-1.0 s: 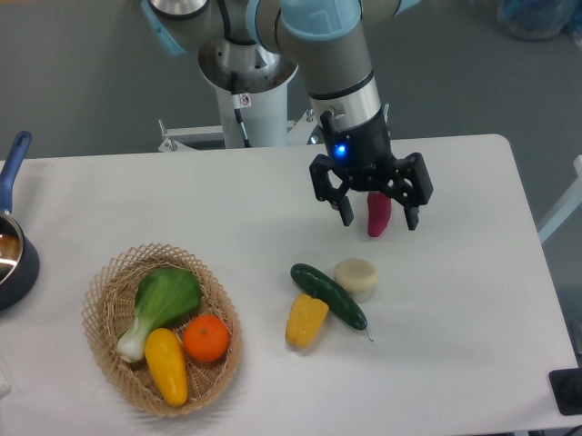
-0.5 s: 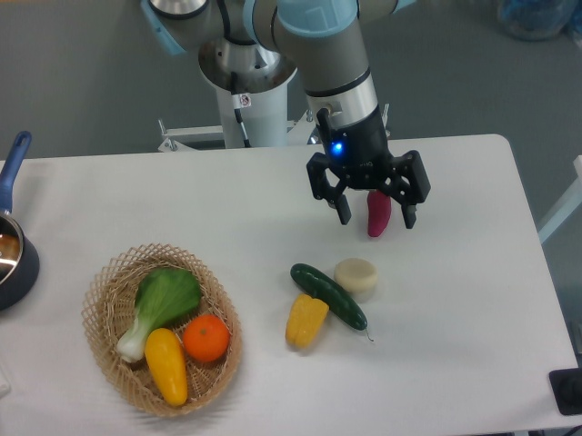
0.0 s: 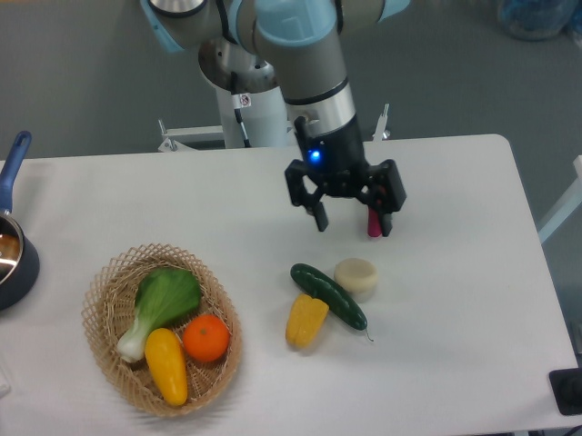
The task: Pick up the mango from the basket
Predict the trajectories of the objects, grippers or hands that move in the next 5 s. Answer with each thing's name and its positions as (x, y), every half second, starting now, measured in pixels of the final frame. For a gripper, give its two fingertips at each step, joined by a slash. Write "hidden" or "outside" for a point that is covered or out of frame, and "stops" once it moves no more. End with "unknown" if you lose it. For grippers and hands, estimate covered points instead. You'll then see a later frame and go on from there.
gripper: (384, 232)/(326, 227) (328, 249)/(268, 248) (267, 269)/(207, 277) (218, 307)/(156, 310) (203, 341)/(143, 348) (203, 349)/(146, 355) (200, 356)/(144, 362) (200, 361)/(145, 367) (194, 364)/(140, 369) (189, 366)/(149, 370) (178, 365)/(149, 367)

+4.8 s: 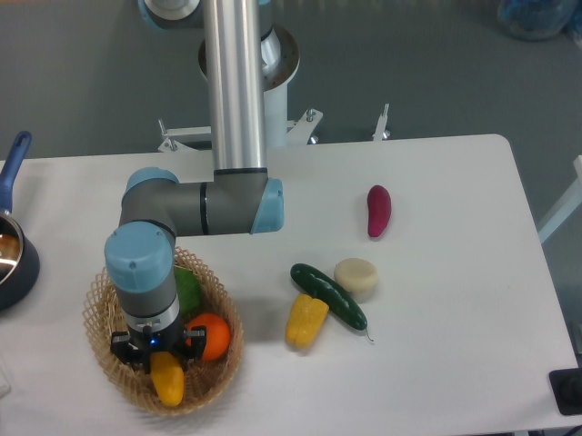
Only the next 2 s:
yellow mango: (166, 368) (163, 354) (232, 323) (308, 301) (386, 281)
gripper: (183, 367)/(152, 370) (173, 354)/(144, 352) (244, 324)/(210, 324) (328, 300)/(294, 300) (404, 284)/(371, 282)

